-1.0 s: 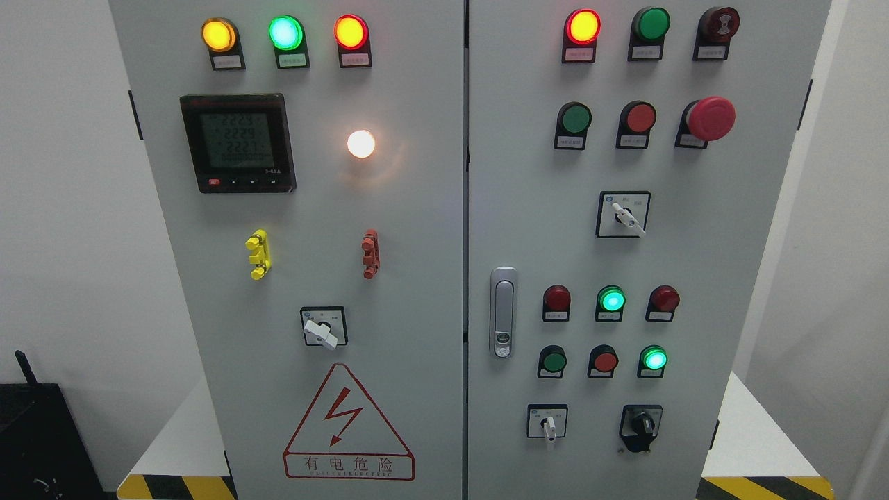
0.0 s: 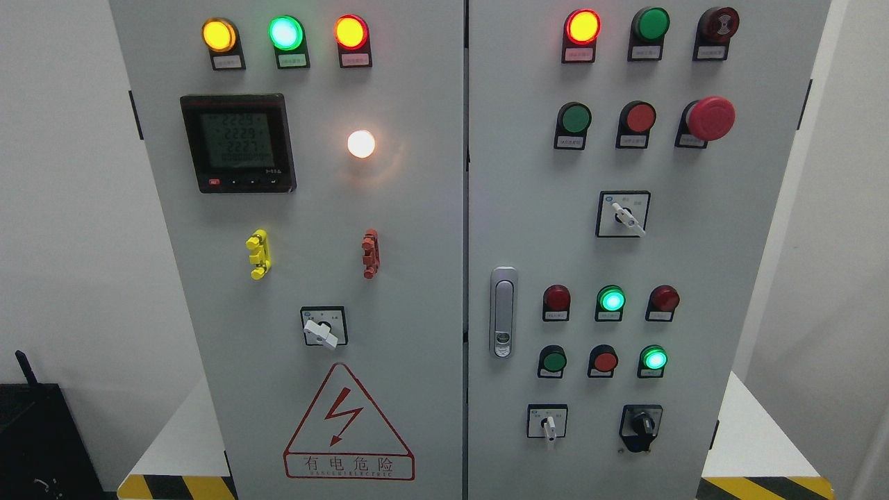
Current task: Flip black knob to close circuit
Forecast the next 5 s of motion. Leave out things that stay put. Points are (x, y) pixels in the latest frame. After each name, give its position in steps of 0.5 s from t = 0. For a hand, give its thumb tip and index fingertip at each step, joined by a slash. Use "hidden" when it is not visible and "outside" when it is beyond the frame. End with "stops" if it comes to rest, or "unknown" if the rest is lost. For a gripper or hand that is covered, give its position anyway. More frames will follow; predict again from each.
right robot hand: outside outside outside outside outside outside outside (628, 484)/(690, 467) (623, 464)/(684, 449) (625, 449)/(686, 438) (635, 446)/(692, 434)

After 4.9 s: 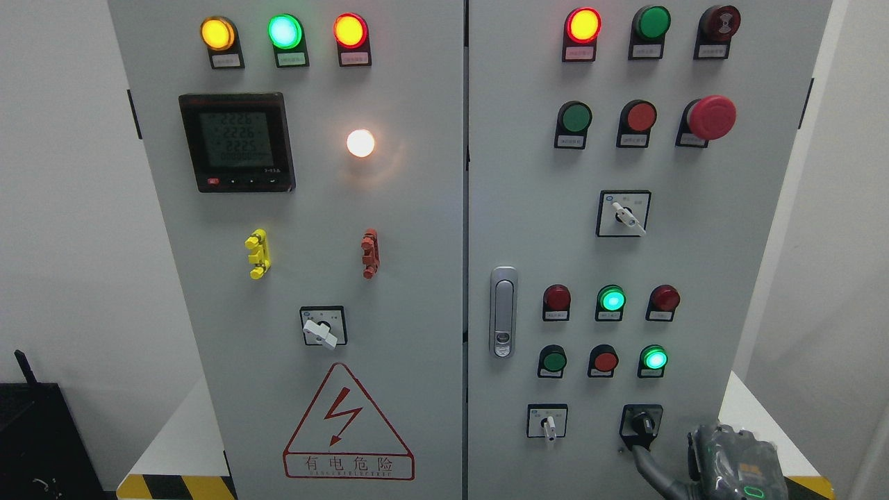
right robot hand: (635, 446)/(692, 435) (636, 446)/(694, 433) (635, 445)/(694, 432) (634, 444)/(693, 431) (634, 442)/(693, 431) (638, 443)/(696, 433) (641, 444)/(699, 435) (644, 443)/(701, 435) (637, 450)/(694, 443) (628, 458)/(685, 454) outside

